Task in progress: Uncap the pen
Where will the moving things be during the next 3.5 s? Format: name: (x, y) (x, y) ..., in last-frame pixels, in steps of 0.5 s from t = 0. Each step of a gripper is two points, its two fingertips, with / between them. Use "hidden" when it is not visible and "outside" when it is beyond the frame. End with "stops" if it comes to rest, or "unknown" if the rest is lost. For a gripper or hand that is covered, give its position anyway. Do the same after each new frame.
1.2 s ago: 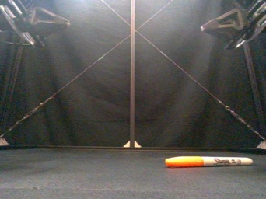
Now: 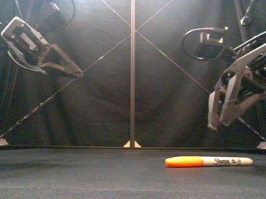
orange-capped Sharpie marker: (209, 162) (209, 162) (207, 161) (188, 147) (148, 114) (131, 101) stops
robot's left gripper: (71, 68)/(71, 68) (74, 71)/(70, 67) (75, 71)/(70, 67) (92, 61)/(90, 56) (101, 76)/(97, 63) (102, 93)/(101, 82) (101, 98)/(101, 89) (101, 96)/(101, 91)
robot's right gripper: (222, 108)/(204, 117) (231, 137)/(209, 141) (228, 149)/(214, 150) (182, 121)/(177, 123) (148, 100)/(146, 101) (142, 92)/(140, 94) stops

